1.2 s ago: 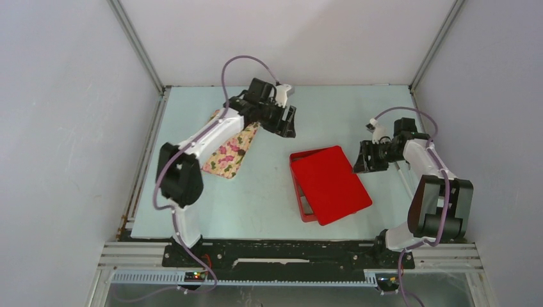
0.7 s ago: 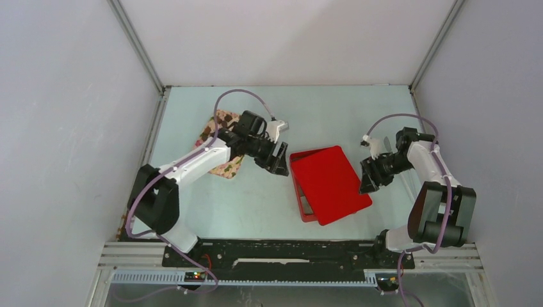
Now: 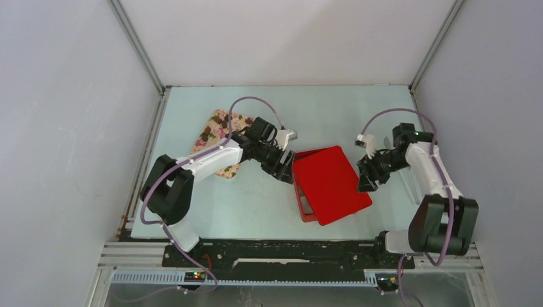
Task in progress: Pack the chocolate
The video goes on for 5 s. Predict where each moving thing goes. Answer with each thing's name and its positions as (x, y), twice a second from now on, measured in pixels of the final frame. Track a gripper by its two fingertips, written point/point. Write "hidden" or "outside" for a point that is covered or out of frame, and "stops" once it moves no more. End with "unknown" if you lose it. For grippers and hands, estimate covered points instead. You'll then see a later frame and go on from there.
robot's left gripper: (282, 174)/(293, 182) (281, 175)/(292, 182) (279, 173)/(291, 181) (275, 172)/(288, 179) (279, 166)/(291, 173) (271, 165)/(286, 173) (291, 160)/(300, 167) (283, 176)/(292, 183) (275, 159)/(285, 167) (293, 152)/(299, 156) (284, 140)/(292, 145)
robot's right gripper: (357, 190)/(365, 182) (371, 208)/(373, 188) (367, 210)/(367, 192) (359, 209)/(360, 191) (354, 209)/(356, 192) (364, 210)/(368, 187) (348, 197)/(353, 178) (335, 200)/(337, 187) (337, 169)/(341, 158) (329, 150)/(333, 146) (333, 139)/(338, 134)

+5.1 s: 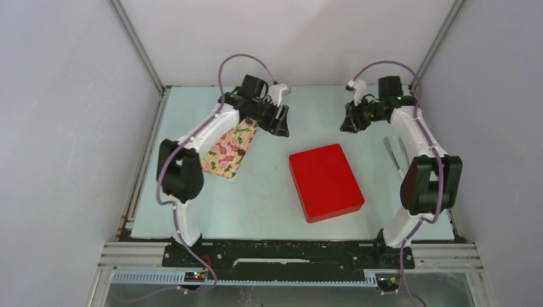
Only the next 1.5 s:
robot's left gripper: (280, 130)/(289, 135) (286, 150)/(292, 155) (286, 152)/(293, 160) (220, 107)/(243, 114)
robot's right gripper: (341, 129)/(344, 126) (333, 149)/(333, 149) (341, 133)/(342, 133) (372, 111)/(397, 108)

